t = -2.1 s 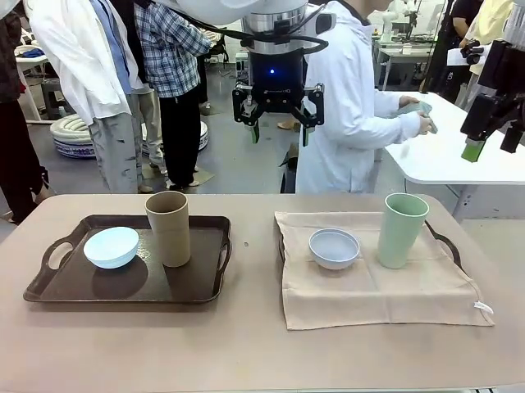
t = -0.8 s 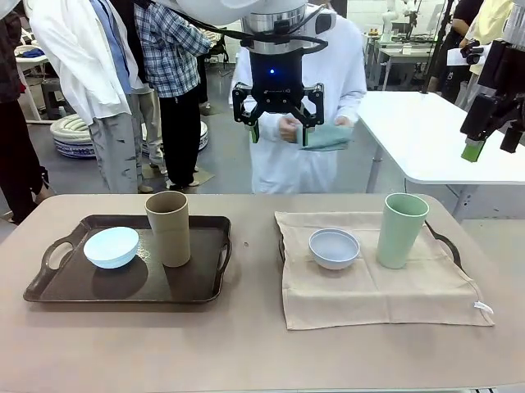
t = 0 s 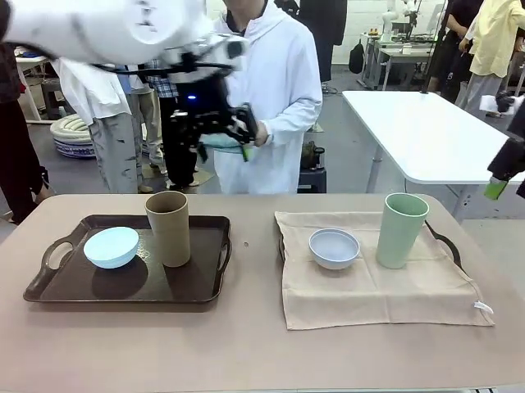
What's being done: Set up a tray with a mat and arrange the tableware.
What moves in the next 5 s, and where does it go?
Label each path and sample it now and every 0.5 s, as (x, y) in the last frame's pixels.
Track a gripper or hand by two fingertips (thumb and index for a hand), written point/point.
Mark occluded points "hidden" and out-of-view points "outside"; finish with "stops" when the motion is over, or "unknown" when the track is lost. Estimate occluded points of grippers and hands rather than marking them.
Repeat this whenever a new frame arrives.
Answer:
green cloth mat: (226, 142) (188, 148) (174, 159) (164, 163) (151, 165) (147, 165) (156, 163) (169, 156) (176, 148) (192, 156) (189, 158)
hand on the left: (205, 129)/(205, 139) (176, 128)/(171, 138) (151, 140)/(148, 148) (134, 148)/(132, 155) (118, 147)/(116, 156) (113, 150)/(111, 157) (122, 147)/(120, 156) (139, 138)/(135, 146) (148, 147)/(145, 158) (167, 130)/(171, 150) (173, 127)/(173, 142)
hand on the right: (246, 128)/(246, 139) (206, 139)/(207, 151) (195, 149)/(199, 159) (189, 153)/(194, 161) (178, 153)/(183, 161) (174, 152)/(180, 160) (183, 147)/(188, 156) (199, 142)/(203, 154) (197, 120)/(203, 133) (188, 118)/(195, 129) (188, 117)/(192, 130)
robot's left gripper: (253, 160)/(213, 161) (167, 159)/(136, 177) (93, 173)/(68, 201) (47, 194)/(24, 225) (20, 202)/outside (21, 201)/outside (21, 201)/outside (21, 201)/outside (21, 201)/outside (32, 186)/(2, 210) (27, 163)/outside
robot's right gripper: outside/(493, 197) outside/(518, 203) outside outside outside outside outside outside outside outside (441, 111)/(422, 109)

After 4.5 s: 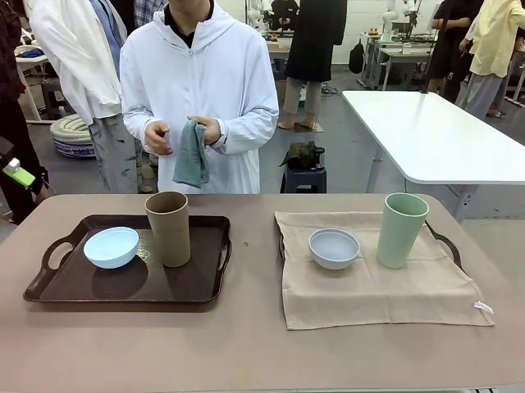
green cloth mat: (192, 156) (189, 158) (187, 161) (187, 163) (185, 164) (184, 161) (182, 151) (174, 141) (168, 138) (177, 143) (189, 146)
hand on the left: (167, 130)/(171, 150) (173, 127)/(173, 142) (179, 123)/(176, 135) (177, 126)/(175, 137) (167, 128)/(167, 140) (146, 124)/(149, 138) (128, 113)/(133, 127) (125, 97)/(130, 106) (138, 73)/(141, 80) (174, 88)/(171, 96) (175, 111)/(173, 116)
hand on the right: (188, 118)/(195, 129) (188, 117)/(192, 130) (188, 116)/(189, 132) (187, 124)/(188, 135) (196, 131)/(195, 139) (221, 131)/(218, 140) (237, 126)/(236, 135) (230, 133)/(230, 142) (216, 155)/(211, 163) (188, 120)/(179, 130) (180, 108)/(182, 115)
robot's left gripper: (32, 186)/(2, 210) (27, 163)/outside (20, 159)/outside (11, 155)/outside (14, 156)/outside (82, 178)/(41, 180) (84, 223)/(48, 222) (88, 218)/(53, 215) (86, 220)/(52, 218) (88, 232)/(55, 224) (85, 250)/(52, 244)
robot's right gripper: outside (441, 111)/(422, 109) (312, 159)/(299, 171) (290, 186)/(281, 196) (282, 186)/(274, 198) (245, 201)/(253, 223) (217, 209)/(223, 229) (210, 205)/(209, 222) (208, 206)/(209, 224) (207, 212)/(203, 231) (192, 234)/(188, 254)

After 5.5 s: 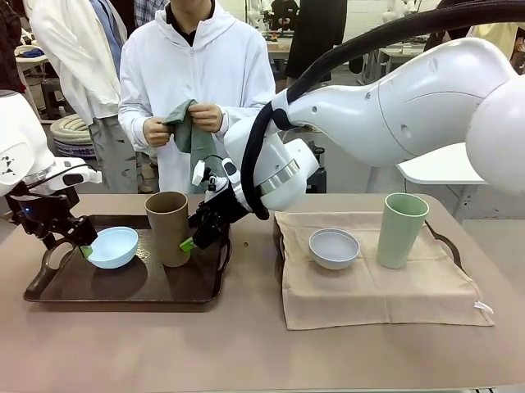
light blue bowl: (112, 247) (110, 248) (110, 248) (110, 248) (110, 248) (112, 247) (106, 249) (70, 219) (45, 195) stops
tall brown cup: (170, 228) (167, 225) (166, 224) (165, 222) (164, 221) (165, 220) (162, 203) (154, 173) (152, 164) stops
green cloth mat: (195, 143) (180, 143) (177, 146) (174, 148) (171, 151) (172, 154) (176, 156) (176, 153) (172, 151) (154, 155) (144, 196)
hand on the left: (170, 122)/(172, 129) (164, 96)/(161, 103) (165, 99)/(162, 106) (166, 102)/(164, 109) (167, 105)/(166, 112) (170, 110)/(168, 117) (169, 115)/(166, 123) (131, 109)/(131, 118) (93, 97)/(93, 107) (62, 99)/(62, 110) (42, 162)/(43, 174)
hand on the right: (189, 107)/(190, 114) (187, 126)/(178, 136) (183, 119)/(175, 128) (180, 111)/(172, 120) (176, 104)/(169, 111) (178, 111)/(170, 118) (185, 116)/(178, 121) (217, 111)/(213, 119) (242, 106)/(241, 116) (236, 114)/(234, 124) (232, 171)/(227, 186)
robot's left gripper: (90, 254)/(58, 247) (98, 250)/(67, 244) (108, 247)/(76, 242) (114, 246)/(88, 244) (109, 248)/(94, 247) (102, 247)/(100, 247) (93, 251)/(91, 251) (49, 215)/(47, 215) (25, 197)/(23, 197) stops
robot's right gripper: (189, 225)/(184, 247) (179, 229)/(174, 250) (174, 229)/(170, 250) (168, 233)/(166, 243) (166, 236)/(165, 243) (169, 229)/(168, 248) (168, 217)/(166, 235) (162, 185)/(156, 204) stops

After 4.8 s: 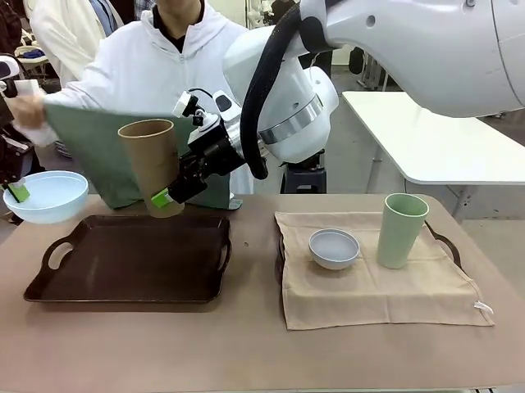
light blue bowl: (46, 196) (46, 196) (46, 196) (46, 196) (46, 196) (46, 196) (55, 214) (76, 229) (94, 235) (104, 242) (108, 248)
tall brown cup: (153, 166) (153, 166) (153, 166) (153, 166) (153, 166) (153, 166) (160, 184) (168, 212) (171, 226) (172, 230) (174, 232)
green cloth mat: (144, 157) (141, 226) (136, 249) (130, 273) stops
hand on the left: (43, 100)/(43, 112) (46, 198)/(46, 210) (57, 211)/(53, 224) (68, 225)/(61, 237) (88, 208)/(83, 218) (121, 190)/(120, 200) (148, 190)/(145, 198) (154, 199)/(148, 206) (157, 199)/(151, 207) (170, 196)/(164, 204) (184, 198)/(179, 205)
hand on the right: (232, 119)/(231, 129) (231, 201)/(227, 218) (229, 213)/(229, 227) (228, 225)/(232, 237) (231, 209)/(236, 220) (247, 192)/(247, 201) (260, 186)/(259, 195) (264, 192)/(265, 201) (269, 193)/(270, 202) (280, 189)/(282, 199) (290, 188)/(291, 197)
robot's left gripper: (26, 198)/(24, 198) (26, 198)/(24, 198) (26, 198)/(24, 198) (26, 198)/(24, 198) (26, 198)/(24, 198) (26, 198)/(24, 198) (33, 211)/(31, 211) (60, 234)/(59, 235) (79, 236)/(77, 237) (89, 245)/(87, 245) (95, 250)/(90, 250)
robot's right gripper: (165, 183)/(156, 201) (165, 183)/(156, 201) (165, 183)/(156, 201) (165, 183)/(156, 201) (165, 183)/(156, 201) (165, 183)/(156, 201) (168, 192)/(162, 211) (174, 224)/(171, 246) (176, 237)/(174, 258) stops

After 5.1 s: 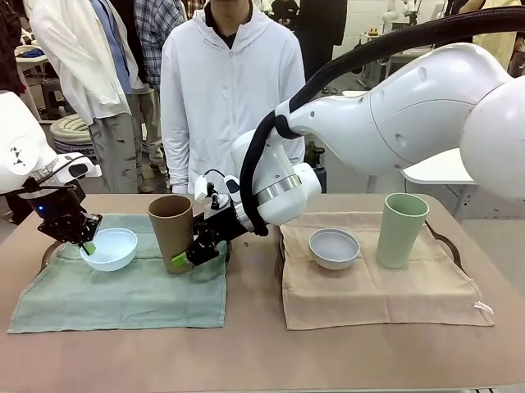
hand on the left: (187, 198)/(181, 205) (185, 198)/(180, 205) (187, 198)/(182, 205) (189, 197)/(184, 205) (189, 195)/(184, 202) (181, 190)/(177, 197) (170, 189)/(167, 195) (163, 189)/(159, 196) (162, 191)/(157, 197) (167, 191)/(163, 197) (176, 191)/(171, 198)
hand on the right: (291, 188)/(293, 197) (289, 188)/(290, 197) (289, 189)/(291, 198) (289, 191)/(291, 199) (286, 190)/(289, 198) (279, 189)/(283, 196) (268, 185)/(271, 192) (258, 180)/(261, 188) (256, 180)/(258, 187) (264, 183)/(267, 189) (272, 186)/(275, 192)
robot's left gripper: (103, 249)/(82, 251) (107, 249)/(75, 251) (104, 243)/(72, 244) (82, 237)/(49, 231) (65, 217)/(31, 203) (83, 194)/(43, 184) (80, 200)/(41, 188) (80, 200)/(41, 189) (80, 200)/(41, 189) (63, 181)/(28, 181) (55, 174)/(39, 193)
robot's right gripper: (180, 238)/(177, 262) (184, 237)/(181, 261) (212, 236)/(205, 257) (273, 231)/(256, 247) (309, 195)/(272, 204) (326, 197)/(278, 206) (319, 192)/(273, 200) (319, 192)/(273, 200) (319, 192)/(273, 200) (386, 190)/(337, 193) (470, 201)/(433, 177)

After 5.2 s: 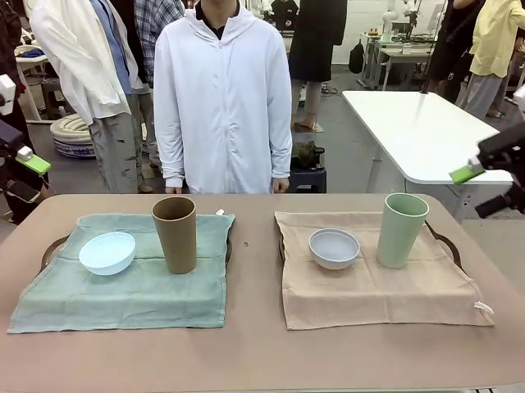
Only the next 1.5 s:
robot's left gripper: (49, 173)/(40, 197) outside outside outside
robot's right gripper: (480, 213)/(454, 182) outside/(514, 193) outside outside

